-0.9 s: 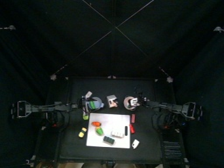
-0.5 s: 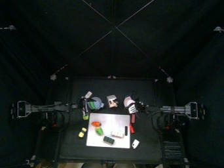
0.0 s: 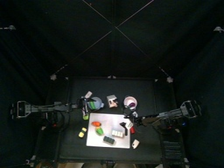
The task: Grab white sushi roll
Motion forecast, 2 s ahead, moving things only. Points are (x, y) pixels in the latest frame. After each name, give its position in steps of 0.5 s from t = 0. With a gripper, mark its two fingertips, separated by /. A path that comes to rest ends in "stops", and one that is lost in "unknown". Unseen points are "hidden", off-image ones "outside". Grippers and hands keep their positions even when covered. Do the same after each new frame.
robot's right gripper: (120, 125)/(124, 118) (117, 133)/(121, 125) (116, 136)/(119, 128) (115, 137)/(118, 130) (115, 136)/(117, 130)

